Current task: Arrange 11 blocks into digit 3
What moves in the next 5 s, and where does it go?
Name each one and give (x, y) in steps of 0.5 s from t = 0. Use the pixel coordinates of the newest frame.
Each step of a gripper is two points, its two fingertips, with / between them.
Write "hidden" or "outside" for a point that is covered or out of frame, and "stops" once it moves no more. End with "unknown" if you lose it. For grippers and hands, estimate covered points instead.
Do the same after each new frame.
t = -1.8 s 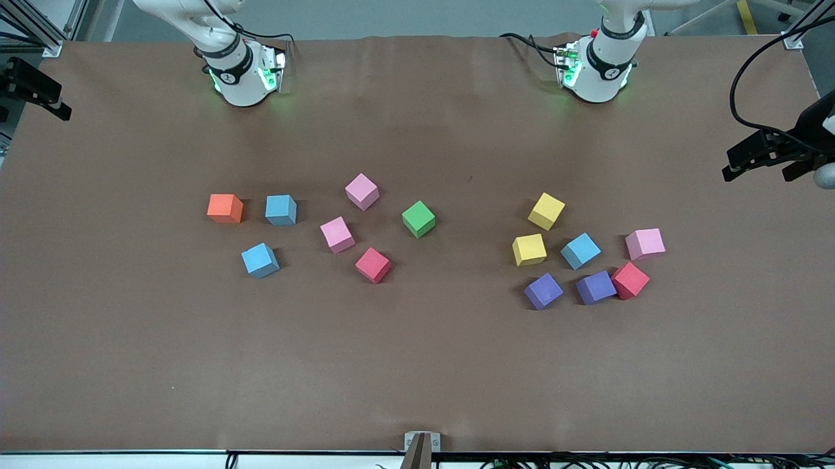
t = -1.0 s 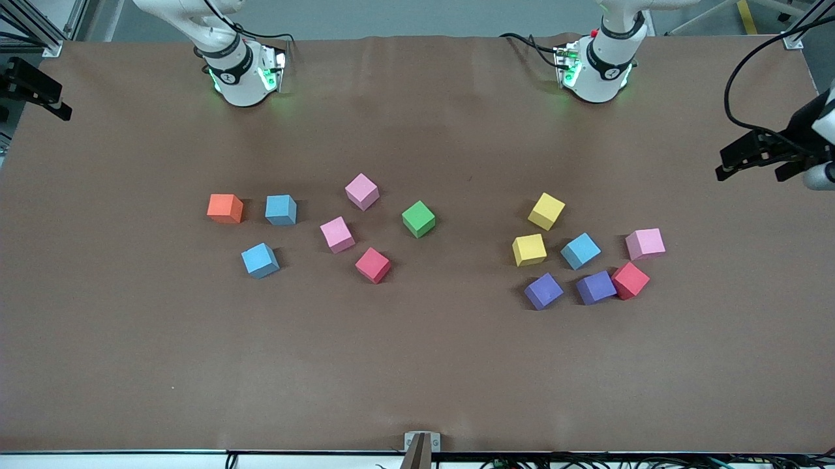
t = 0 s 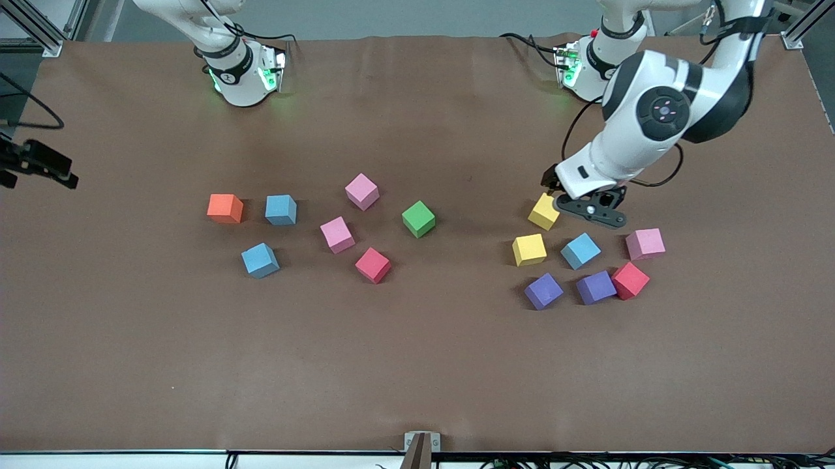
yellow cube: (547, 211) (547, 211) (547, 211) (547, 211) (547, 211) (546, 211) (529, 204) (485, 186) (441, 173) (417, 169) (413, 171)
robot's left gripper: (550, 193)/(589, 206) (531, 198)/(564, 214) (524, 205)/(554, 222) (530, 208)/(560, 226) (530, 206)/(559, 225) (534, 209)/(556, 222) (527, 208)/(546, 215) (477, 188)/(497, 191) (424, 171)/(443, 173) (407, 173)/(426, 174) (403, 176)/(422, 176)
robot's right gripper: (16, 184)/(73, 185) (57, 226)/(108, 226) (143, 253)/(187, 256) (220, 263)/(256, 276) (262, 224)/(287, 251) (310, 179)/(332, 204) (336, 182)/(357, 205) (347, 186)/(368, 207) (352, 186)/(364, 201) (355, 186)/(357, 204) (356, 185)/(356, 203)

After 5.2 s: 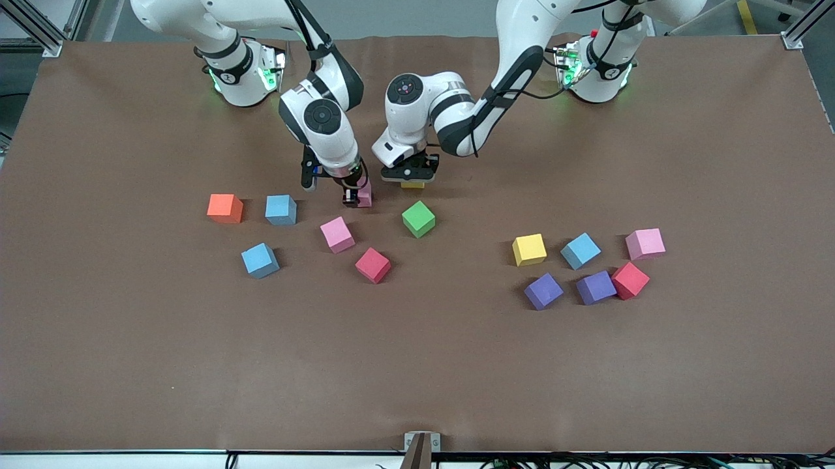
yellow cube: (530, 249) (530, 249) (530, 249) (530, 249) (530, 249) (530, 249) (530, 249) (530, 249) (530, 249) (519, 238) (497, 215)
pink cube: (360, 193) (362, 190) (370, 184) (377, 178) (385, 172) stops
robot's left gripper: (402, 176)/(423, 177) (397, 179)/(430, 180) (424, 200)/(460, 199) (466, 233)/(501, 226) (493, 244)/(527, 237) (512, 250)/(547, 246) (513, 250)/(547, 246) (512, 250)/(545, 247) (520, 253)/(541, 250) (517, 249)/(537, 242) (483, 215)/(493, 198)
robot's right gripper: (355, 184)/(355, 202) (358, 181)/(357, 199) (373, 171)/(371, 189) (379, 167)/(378, 183) (383, 164)/(382, 180) (384, 164)/(383, 181) (385, 165)/(384, 182) (386, 165)/(385, 182) (387, 166)/(386, 183) (387, 168)/(387, 183) (386, 163)/(387, 191)

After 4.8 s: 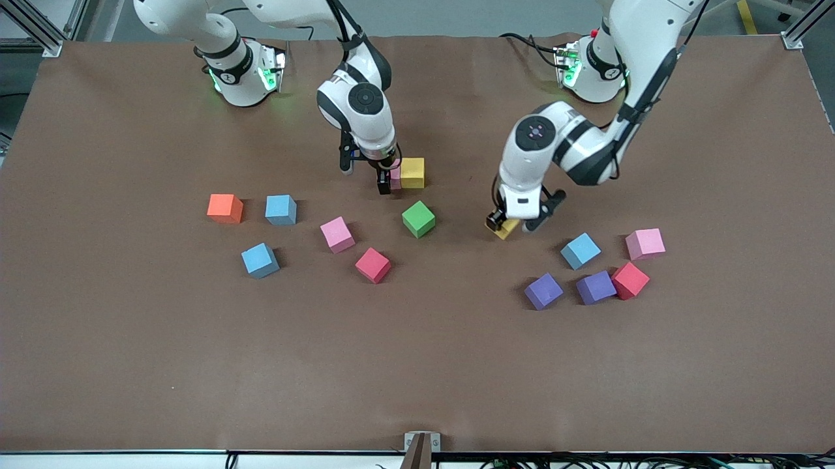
yellow cube: (505, 221) (482, 202) (460, 183) (442, 168) (439, 172) stops
pink cube: (338, 234) (338, 234) (338, 234) (338, 234) (338, 234) (338, 234) (348, 226) (358, 216) (368, 207) (378, 201) (385, 197)
robot's left gripper: (498, 228)/(512, 214) (466, 194)/(470, 176) (448, 172)/(448, 153) (442, 178)/(442, 159) (439, 181)/(438, 162) (435, 184)/(435, 166) (435, 187)/(435, 163) (434, 191)/(434, 161) (442, 191)/(442, 160) (476, 223)/(481, 190) (500, 255)/(518, 224)
robot's right gripper: (387, 164)/(387, 190) (383, 159)/(386, 188) (369, 153)/(375, 184) (322, 187)/(336, 216) (326, 215)/(341, 243) (325, 219)/(342, 246) (328, 227)/(339, 243) (353, 215)/(370, 221) (359, 212)/(377, 212) (374, 199)/(393, 199) (374, 200)/(392, 200)

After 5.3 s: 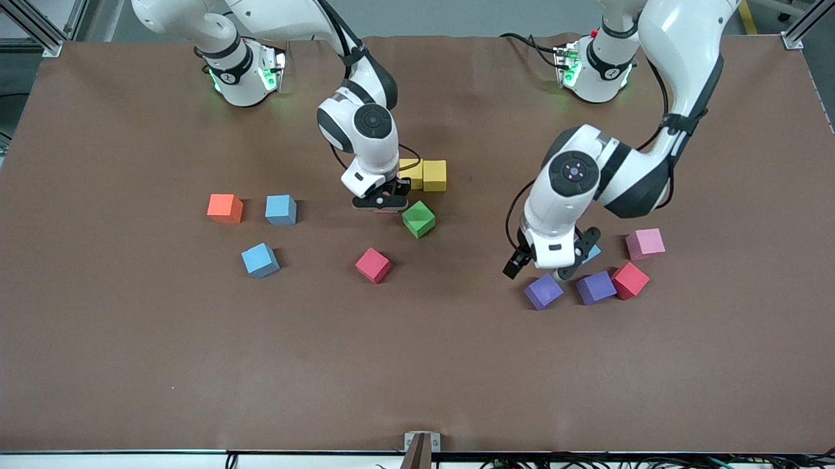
robot's left gripper: (512, 273)/(535, 244) (528, 291)/(553, 266) (536, 296)/(563, 273) (533, 297)/(559, 275) (531, 297)/(558, 275) (531, 300)/(557, 278) (530, 299)/(557, 278) (533, 297)/(553, 282) (536, 298)/(551, 286) stops
robot's right gripper: (375, 200)/(394, 199) (376, 200)/(395, 200) (376, 200)/(394, 200) (376, 199)/(394, 199) (377, 198)/(396, 199) (378, 198)/(396, 198) (377, 198)/(397, 198) (367, 195)/(400, 196) (348, 218)/(384, 223) (314, 239)/(344, 259) (385, 216)/(407, 241)

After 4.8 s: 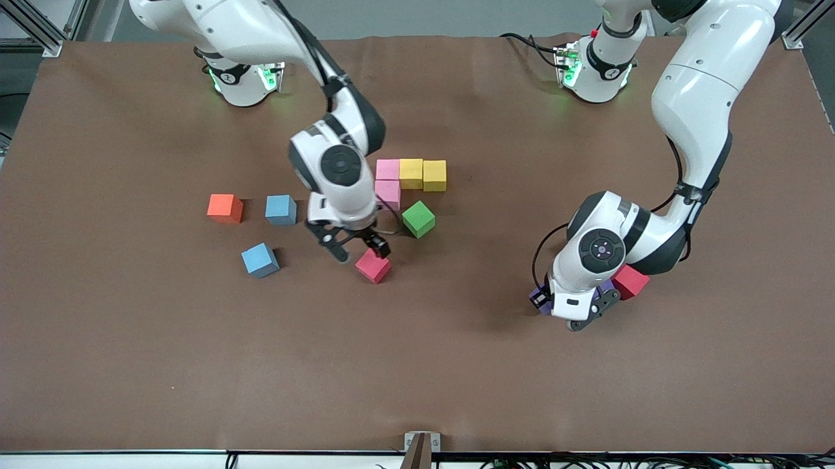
green cube: (419, 219) (419, 219) (419, 219) (415, 224) (410, 232) (402, 229) (393, 221) (389, 220) stops
purple cube: (548, 296) (549, 296) (549, 296) (549, 297) (550, 297) (551, 297) (551, 297) (550, 297) (539, 294) (516, 284) (488, 272)
robot's left gripper: (540, 300)/(556, 288) (541, 300)/(557, 288) (542, 300)/(557, 288) (542, 300)/(557, 288) (543, 301)/(558, 289) (543, 301)/(558, 289) (543, 301)/(558, 289) (543, 301)/(558, 289) (532, 299)/(545, 285) (508, 290)/(517, 272) (483, 277)/(486, 258)
robot's right gripper: (353, 230)/(377, 254) (396, 211)/(417, 236) (410, 198)/(430, 223) (410, 212)/(422, 227) (402, 225)/(420, 234) (387, 228)/(407, 228) (379, 219)/(400, 219) stops

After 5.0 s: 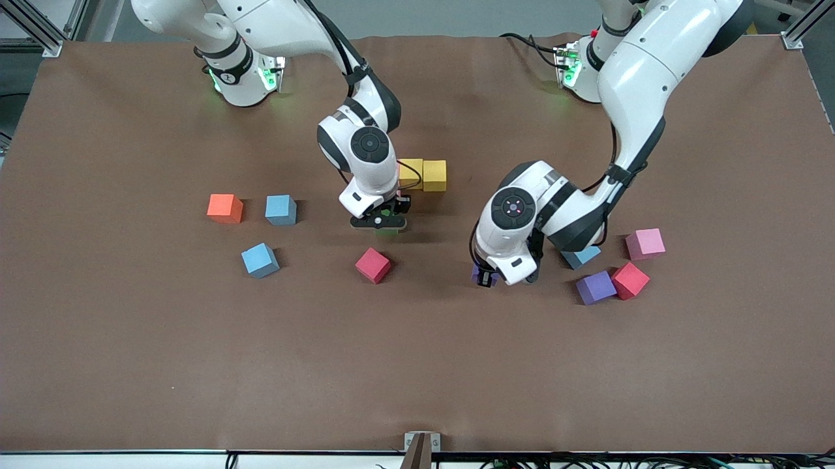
purple cube: (487, 271) (483, 270) (483, 270) (481, 270) (480, 270) (468, 262) (442, 243) (432, 236) (422, 230) (418, 227) (426, 229)
robot's left gripper: (482, 277)/(485, 258) (480, 278)/(481, 259) (479, 278)/(480, 259) (479, 280)/(480, 260) (479, 280)/(480, 261) (466, 272)/(467, 253) (439, 251)/(439, 232) (420, 238)/(420, 220) (416, 233)/(415, 216) (416, 234)/(415, 217) (425, 238)/(423, 221)
robot's right gripper: (374, 215)/(394, 215) (375, 213)/(395, 214) (376, 212)/(396, 213) (376, 212)/(396, 212) (368, 209)/(401, 209) (360, 208)/(396, 210) (323, 230)/(357, 242) (348, 248)/(376, 270) (354, 257)/(381, 278) (357, 257)/(381, 276) (361, 261)/(377, 273)

